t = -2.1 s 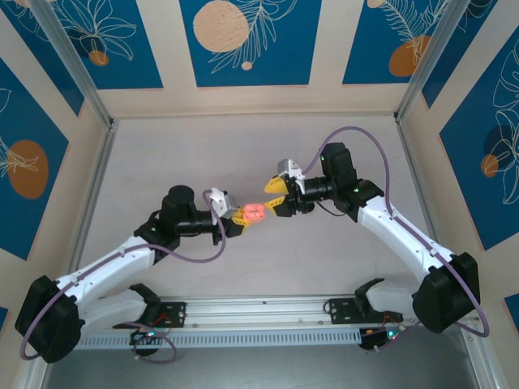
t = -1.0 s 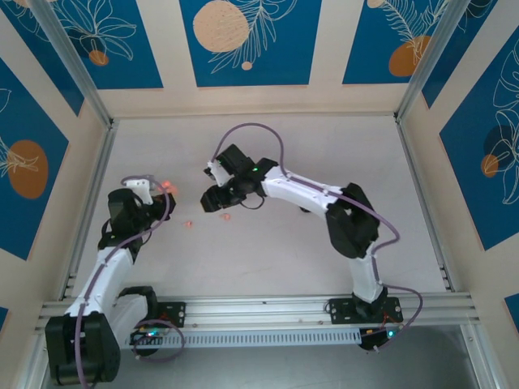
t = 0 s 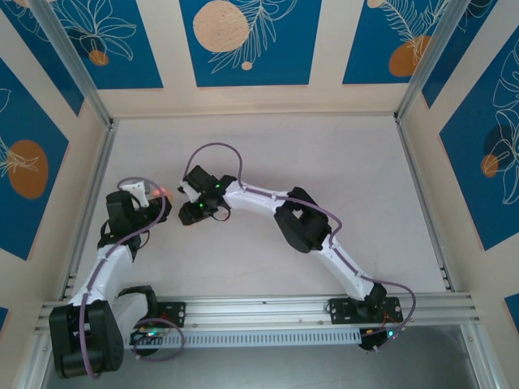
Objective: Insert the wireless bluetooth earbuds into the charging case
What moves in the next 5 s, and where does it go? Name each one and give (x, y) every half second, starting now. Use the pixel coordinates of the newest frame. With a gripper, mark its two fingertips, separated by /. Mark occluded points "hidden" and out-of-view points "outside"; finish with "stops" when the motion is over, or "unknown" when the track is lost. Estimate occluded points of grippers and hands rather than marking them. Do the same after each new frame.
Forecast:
pink earbud charging case: (161, 194) (161, 193) (160, 193) (161, 192) (163, 192) (164, 192) (164, 191) (164, 191) (164, 191) (183, 194) (199, 196)
pink earbud: (188, 224) hidden hidden (220, 236) (222, 238) (225, 241) (226, 242) (226, 242) (226, 242) (230, 238) (233, 234)
robot's left gripper: (164, 201)/(168, 199) (163, 200)/(167, 199) (163, 200)/(167, 199) (163, 200)/(167, 199) (166, 199)/(169, 198) (166, 199)/(169, 198) (166, 200)/(170, 199) (166, 199)/(170, 198) (166, 199)/(169, 198) (182, 201)/(185, 201) (199, 204)/(202, 205)
robot's right gripper: (184, 221)/(192, 217) (182, 226)/(189, 222) (186, 226)/(191, 224) (210, 233)/(214, 230) (235, 237)/(239, 233) (224, 232)/(234, 230) (224, 237)/(234, 236) (224, 240)/(232, 239) (225, 241)/(230, 240) (230, 238)/(233, 238) (239, 228)/(246, 227)

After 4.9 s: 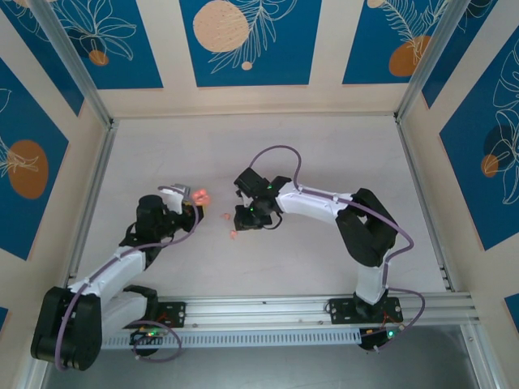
pink earbud charging case: (200, 197) (193, 194) (192, 194) (192, 194) (195, 192) (211, 196) (229, 202) (244, 207) (246, 203) (246, 203) (237, 203)
pink earbud: (233, 234) (233, 234) (233, 234) (233, 234) (237, 234) (240, 227) (242, 218) (243, 211) hidden hidden hidden
robot's left gripper: (201, 205)/(204, 205) (192, 200)/(196, 201) (192, 201)/(196, 202) (192, 201)/(196, 201) (194, 200)/(198, 201) (223, 207)/(226, 208) (242, 214)/(244, 217) (245, 212)/(248, 216) (246, 207)/(248, 211) (246, 209)/(248, 212) (237, 209)/(239, 212)
robot's right gripper: (239, 228)/(244, 228) (234, 230)/(244, 230) (230, 233)/(240, 232) (231, 233)/(238, 233) (234, 232)/(239, 232) (249, 217)/(254, 217) (254, 205)/(259, 204) (243, 202)/(248, 200) (243, 204)/(248, 202) (246, 200)/(250, 198) (263, 208)/(266, 205)

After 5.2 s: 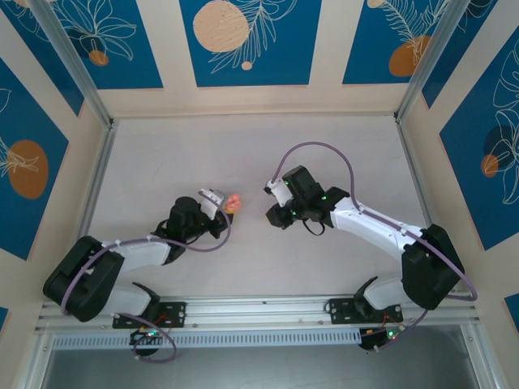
pink earbud charging case: (233, 203) (225, 203) (223, 204) (222, 200) (225, 201) (227, 201) (227, 201) (229, 202) (232, 206) (239, 207) (246, 208)
pink earbud: hidden hidden (276, 237) (276, 237) (276, 237) (275, 237) (274, 237) (274, 236) (275, 235) (268, 227) (259, 218)
robot's left gripper: (231, 209)/(234, 212) (222, 209)/(226, 212) (221, 210)/(225, 213) (220, 206)/(224, 209) (223, 207)/(228, 210) (225, 207)/(230, 211) (226, 207)/(230, 210) (226, 208)/(230, 211) (228, 209)/(232, 213) (243, 215)/(246, 219) (251, 214)/(254, 218)
robot's right gripper: (269, 217)/(273, 214) (278, 236)/(281, 232) (278, 239)/(284, 233) (278, 220)/(289, 221) (275, 234)/(286, 237) (272, 237)/(282, 240) (270, 232)/(279, 235) (270, 235)/(278, 236) (273, 233)/(279, 234) (273, 215)/(278, 215) (262, 202)/(268, 201)

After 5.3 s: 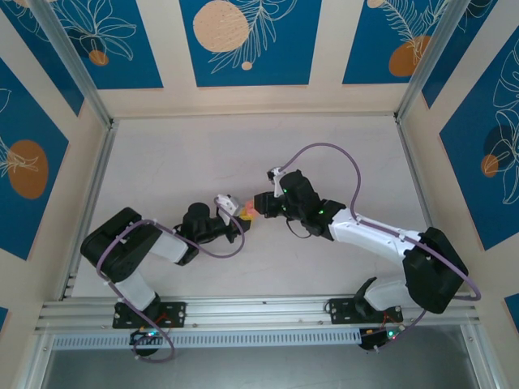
pink earbud charging case: (251, 209) (251, 207) (252, 204) (253, 199) (252, 197) (251, 196) (250, 196) (241, 196) (214, 189) (192, 193) (189, 197)
pink earbud: (254, 212) hidden hidden hidden hidden hidden hidden (240, 199) (212, 192) (191, 194) hidden
robot's left gripper: (252, 213)/(254, 217) (252, 211)/(255, 214) (252, 208)/(255, 212) (251, 205)/(254, 209) (251, 204)/(254, 208) (251, 202)/(254, 206) (250, 202)/(253, 207) (241, 202)/(245, 206) (210, 193)/(214, 195) (191, 202)/(196, 203) (188, 205)/(193, 206)
robot's right gripper: (255, 200)/(260, 198) (251, 202)/(257, 201) (249, 201)/(254, 199) (247, 201)/(253, 200) (247, 201)/(256, 199) (250, 200)/(259, 197) (251, 203)/(260, 200) (248, 194)/(256, 191) (238, 187)/(246, 184) (233, 189)/(241, 186) (229, 205)/(239, 203)

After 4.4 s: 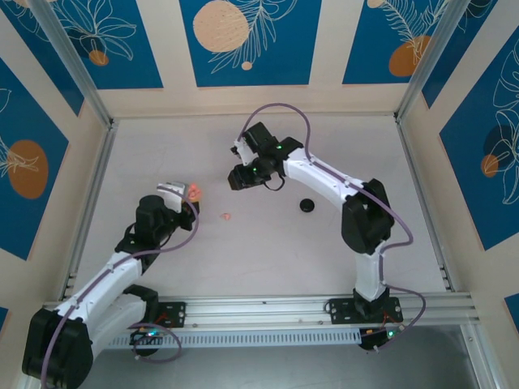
pink earbud: (225, 216) (225, 216) (225, 216) (225, 216) (225, 216) hidden hidden hidden hidden hidden (266, 238)
robot's right gripper: (232, 186)/(241, 183) (231, 201)/(240, 199) (225, 217)/(234, 215) (225, 219)/(234, 218) (226, 219)/(234, 217) (227, 219)/(233, 217) (238, 221)/(243, 220) (262, 228)/(267, 226) (268, 236)/(271, 233) (269, 242)/(273, 237) (267, 230)/(274, 224)

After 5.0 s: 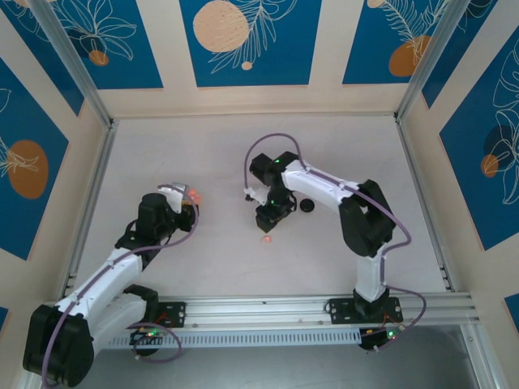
robot's right gripper: (267, 231)/(274, 224) (270, 242)/(280, 244) (263, 242)/(272, 245) (262, 242)/(270, 244) (261, 237)/(271, 240) (261, 232)/(272, 234) (259, 232)/(269, 234) (251, 230)/(262, 231) (260, 244)/(271, 247) (258, 241)/(268, 244) (256, 233)/(266, 234)

